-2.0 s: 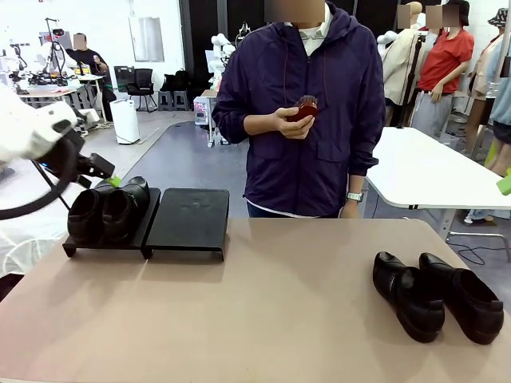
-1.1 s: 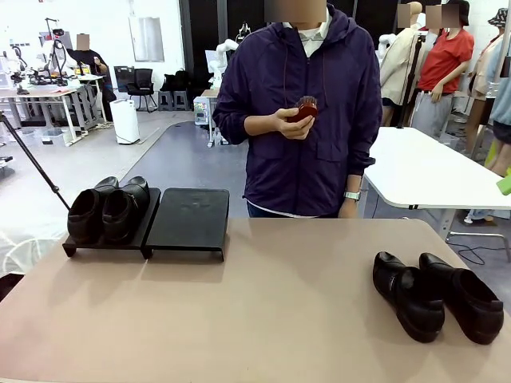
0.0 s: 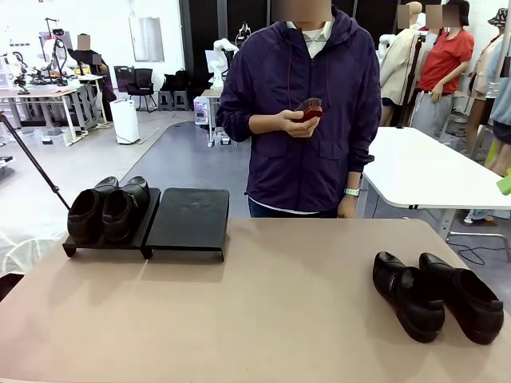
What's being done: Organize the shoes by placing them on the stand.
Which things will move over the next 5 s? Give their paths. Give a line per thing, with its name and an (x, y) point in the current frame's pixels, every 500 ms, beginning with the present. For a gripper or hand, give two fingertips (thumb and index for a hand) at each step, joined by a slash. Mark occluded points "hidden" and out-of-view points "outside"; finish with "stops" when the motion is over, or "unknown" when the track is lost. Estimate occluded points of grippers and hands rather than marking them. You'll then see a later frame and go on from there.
red-brown shoe brush: (308, 111) (309, 110) (307, 109) (308, 111) (308, 113) (309, 115) (313, 117) (315, 118) (315, 121) stops
hand on the left: (303, 114)/(318, 117) (304, 113)/(319, 116) (303, 112)/(318, 115) (303, 114)/(318, 117) (303, 116)/(319, 118) (304, 118)/(320, 120) (309, 121)/(324, 122) (310, 122)/(326, 124) (310, 125)/(326, 128) stops
hand on the right: (338, 218)/(343, 227) (337, 218)/(343, 227) (337, 217)/(343, 227) (338, 218)/(343, 228) (338, 219)/(344, 229) (339, 221)/(344, 230) (341, 223)/(346, 233) (343, 225)/(348, 235) stops
robot's right gripper: outside/(503, 189) outside/(467, 220) outside/(458, 236) (501, 243)/(450, 244) (462, 280)/(419, 278) (448, 300)/(407, 296) (452, 300)/(412, 294) (454, 298)/(413, 289) (446, 300)/(414, 294) (434, 301)/(421, 298) (425, 296)/(423, 296)

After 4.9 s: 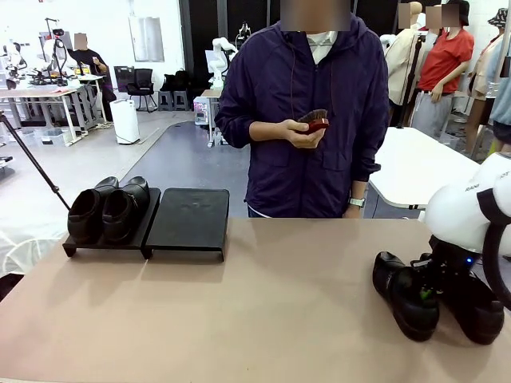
black leather shoe with strap: (406, 295) (400, 274) (358, 275) (278, 307) (243, 322) (239, 320) stops
robot's right gripper: (426, 298)/(424, 298) (429, 274)/(428, 273) (380, 269)/(378, 269) (293, 313)/(291, 313) (255, 328)/(254, 328) (252, 324)/(251, 323) (260, 321)/(250, 318) (287, 275)/(258, 263) (458, 253)/(423, 238) outside/(488, 197) outside/(483, 203)

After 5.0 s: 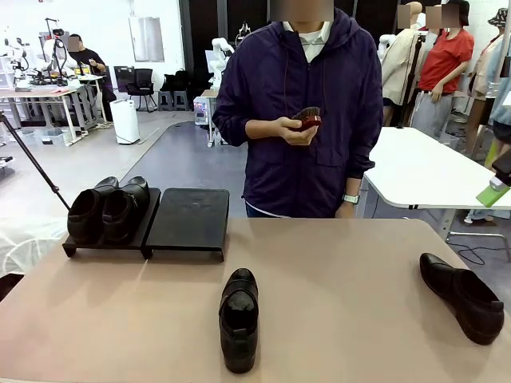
robot's left gripper: outside outside (15, 198)/outside (250, 248)/(200, 266) (291, 312)/(242, 326) (281, 329)/(237, 336) (293, 315)/(249, 322) (286, 323)/(243, 328) (278, 324)/(237, 328) (269, 330)/(244, 331) (256, 330)/(252, 330)

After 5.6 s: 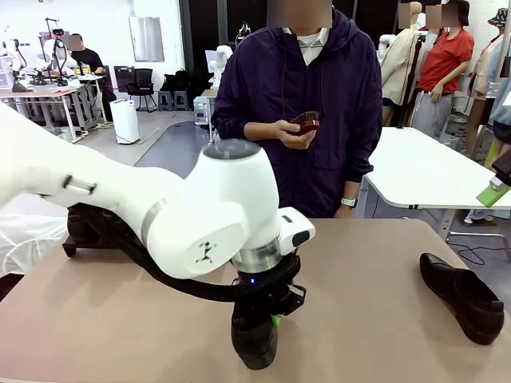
black leather shoe with strap: (255, 316) (179, 239) (121, 228) (136, 220) (151, 211) (162, 200) (171, 205) (173, 210) stops
robot's left gripper: (279, 319)/(277, 319) (206, 252)/(204, 251) (134, 232)/(132, 232) (142, 239)/(140, 238) (156, 217)/(154, 217) (172, 201)/(170, 201) (183, 210)/(181, 210) (184, 214)/(182, 213) (186, 213)/(176, 210) (192, 201)/(166, 195) (194, 188)/(161, 183)

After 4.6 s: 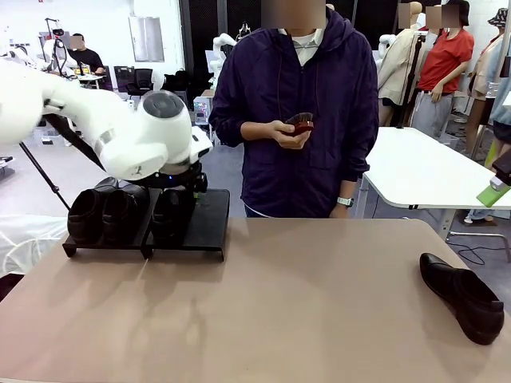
robot's left gripper: (195, 195)/(165, 189) (187, 184)/(155, 180) (92, 163)/(66, 172) (42, 209)/(10, 225) (54, 204)/(23, 219) stops
robot's right gripper: outside/(484, 203) outside/(483, 203) outside/(484, 202) outside/(484, 202) outside/(484, 202) outside/(483, 205) outside/(474, 241) (508, 252)/(466, 256) (483, 272)/(445, 275) (483, 284)/(445, 285) (481, 290)/(443, 290)

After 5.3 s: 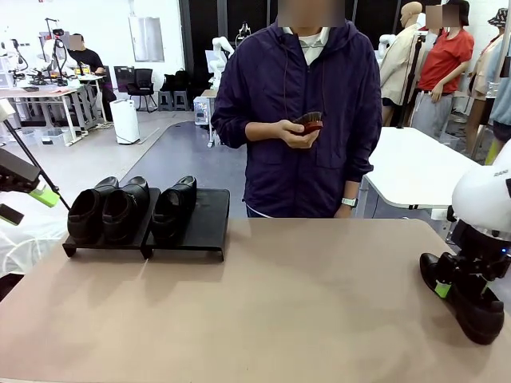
black leather shoe: (464, 298) (464, 298) (463, 298) (464, 293) (451, 278) (392, 280) (309, 300) (281, 303) (278, 303) (277, 305) (276, 307)
robot's right gripper: (478, 293)/(441, 294) (471, 298)/(441, 299) (458, 300)/(447, 301) (458, 299)/(456, 299) (465, 268)/(463, 267) (372, 270)/(370, 270) (285, 296)/(283, 296) (267, 297)/(266, 297) (261, 302)/(260, 301) (263, 301)/(261, 301) (270, 299)/(253, 297)

